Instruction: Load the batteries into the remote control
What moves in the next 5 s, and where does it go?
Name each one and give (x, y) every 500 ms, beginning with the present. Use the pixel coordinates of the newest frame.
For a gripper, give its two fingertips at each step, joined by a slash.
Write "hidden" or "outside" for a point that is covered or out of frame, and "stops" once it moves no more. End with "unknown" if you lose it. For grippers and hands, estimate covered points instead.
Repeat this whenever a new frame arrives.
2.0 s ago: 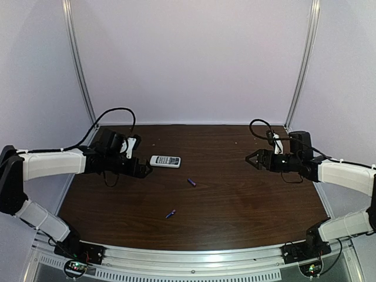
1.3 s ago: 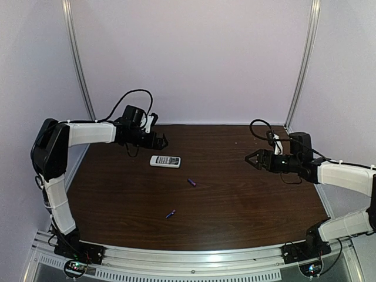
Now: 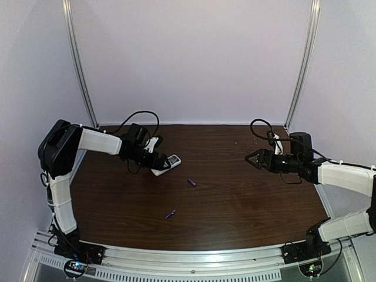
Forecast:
white remote control: (166, 165) (169, 166) (169, 166) (178, 156) (195, 154) (204, 154) (207, 156) (211, 153) (218, 148) (220, 151) (220, 153)
robot's left gripper: (156, 165)/(171, 167) (155, 171)/(172, 178) (159, 171)/(169, 176) (165, 152)/(175, 157) (182, 158)/(190, 171) (189, 153)/(198, 168) (193, 155)/(201, 171) (188, 147)/(201, 176) (188, 154)/(192, 174) (200, 163)/(201, 174) (204, 166)/(205, 171)
robot's right gripper: (246, 158)/(258, 162) (246, 158)/(258, 162) (245, 156)/(258, 160) (246, 146)/(256, 147) (238, 137)/(244, 139) (224, 149)/(230, 152) (219, 150)/(220, 151) (221, 143)/(221, 143) (232, 141)/(232, 139) (233, 145)/(233, 143) (234, 146)/(233, 144)

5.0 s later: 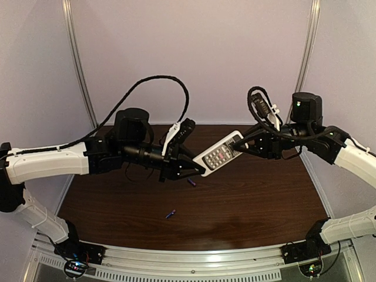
white remote control: (220, 153) (218, 148) (208, 139) (202, 135) (204, 138) (207, 143) (210, 146) (214, 143) (226, 134) (236, 128) (236, 134)
white battery cover: hidden hidden hidden hidden (189, 146) (190, 149) (194, 151) (198, 148) (210, 140) (220, 134) (220, 143)
robot's left gripper: (204, 166)/(205, 171) (203, 160)/(204, 164) (194, 147)/(196, 151) (184, 143)/(187, 147) (187, 146)/(189, 150) (190, 147)/(191, 151) (193, 148)/(194, 151) (195, 148)/(196, 151) (192, 143)/(196, 155) (179, 133)/(193, 156) (192, 148)/(200, 159)
robot's right gripper: (234, 146)/(233, 144) (233, 144)/(234, 132) (237, 119)/(249, 120) (230, 126)/(239, 136) (226, 127)/(230, 141) (224, 132)/(227, 145) (220, 134)/(221, 142) (220, 138)/(220, 141) (225, 136)/(225, 139) (245, 122)/(245, 124) (244, 127)/(244, 128)

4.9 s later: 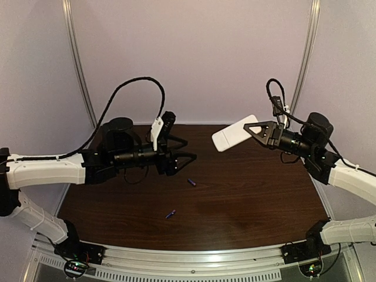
white remote control: (236, 133) (234, 144) (231, 151) (231, 151) (231, 152) (231, 149) (231, 148) (233, 147) (238, 146) (240, 148) (240, 149)
white battery cover: (220, 142) (219, 153) (216, 160) (216, 160) (216, 161) (215, 158) (214, 158) (213, 159) (194, 152) hidden hidden
robot's left gripper: (187, 143)/(195, 156) (206, 161)/(210, 164) (211, 158)/(214, 158) (212, 158)/(214, 158) (212, 159)/(214, 160) (211, 160)/(214, 161) (211, 161)/(213, 162) (212, 162)/(212, 162) (195, 156)/(195, 156) (161, 162)/(162, 162) (147, 187)/(147, 188)
robot's right gripper: (245, 126)/(245, 127) (241, 137)/(241, 138) (237, 144)/(237, 145) (237, 144)/(237, 145) (237, 144)/(237, 145) (237, 142)/(237, 142) (237, 141)/(238, 142) (240, 141)/(240, 141) (245, 140)/(246, 141) (246, 141)/(247, 142) (246, 143)/(247, 144)

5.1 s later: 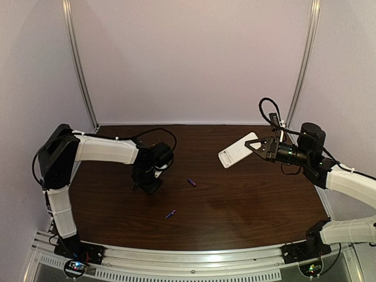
white remote control: (240, 150) (238, 156) (233, 162) (227, 168) (227, 164) (227, 156) (226, 155) (226, 155) (234, 163) (241, 169) (243, 172)
robot's left gripper: (147, 188)/(149, 190) (156, 178)/(167, 187) (191, 153)/(195, 162) (213, 173)/(213, 178) (219, 171)/(219, 173) (218, 164)/(218, 165) (218, 160)/(218, 161) (215, 160)/(215, 161) (184, 138)/(196, 152) (189, 156)/(189, 170) (191, 174)/(189, 180)
robot's right gripper: (246, 143)/(246, 144) (245, 146)/(246, 146) (239, 156)/(239, 157) (231, 159)/(231, 160) (231, 155)/(230, 156) (233, 151)/(231, 152) (230, 145)/(229, 147) (227, 149)/(227, 150) (237, 158)/(237, 160) (243, 163)/(244, 165) (245, 166)/(245, 167)

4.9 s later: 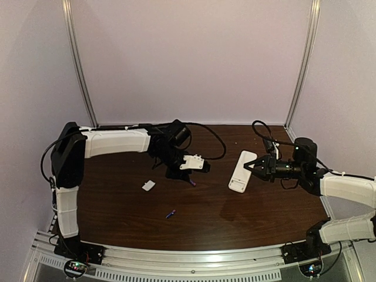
white remote control: (243, 172) (244, 172) (246, 171) (246, 171) (247, 171) (248, 171) (244, 178) (232, 187) (224, 189) (219, 190) (217, 191)
purple battery: (192, 183) (192, 183) (192, 183) (194, 183) (193, 192) (192, 197) (200, 192) (207, 196) hidden hidden hidden
robot's left gripper: (190, 174)/(189, 181) (194, 174)/(193, 179) (193, 177)/(191, 182) (192, 180)/(191, 182) (191, 191)/(190, 194) (190, 196)/(189, 198) (198, 188)/(198, 190) (202, 195)/(202, 197) (202, 199)/(202, 201) (202, 201)/(202, 203) (202, 202)/(202, 206)
robot's right gripper: (245, 166)/(245, 167) (246, 166)/(246, 167) (247, 166)/(248, 167) (248, 166)/(248, 167) (249, 166)/(249, 167) (249, 166)/(249, 167) (246, 173)/(246, 175) (233, 183)/(233, 184) (224, 184)/(224, 186) (218, 184)/(219, 185) (216, 185)/(216, 186)

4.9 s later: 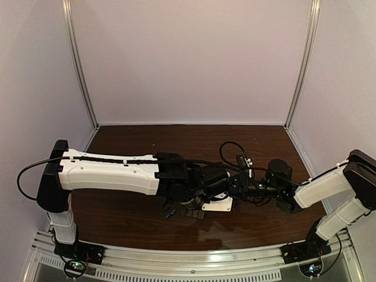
white remote control: (217, 191) (216, 191) (215, 191) (218, 184) (226, 176) (239, 175) (249, 175) (250, 175) (251, 175) (250, 176) (249, 178)
robot's left gripper: (203, 202)/(202, 204) (203, 202)/(201, 210) (204, 203)/(202, 211) (207, 201)/(204, 211) (199, 181)/(199, 212) (206, 210)/(212, 238) (202, 221)/(216, 243) (205, 230)/(213, 241) (206, 234)/(210, 241) (204, 231)/(205, 233) (204, 233)/(205, 235)
robot's right gripper: (216, 184)/(217, 186) (216, 184)/(216, 186) (214, 184)/(214, 186) (214, 182)/(214, 184) (228, 171)/(228, 173) (245, 168)/(245, 169) (250, 169)/(251, 171) (252, 170)/(252, 171) (253, 169)/(253, 171) (252, 171)/(252, 172) (251, 172)/(252, 174)

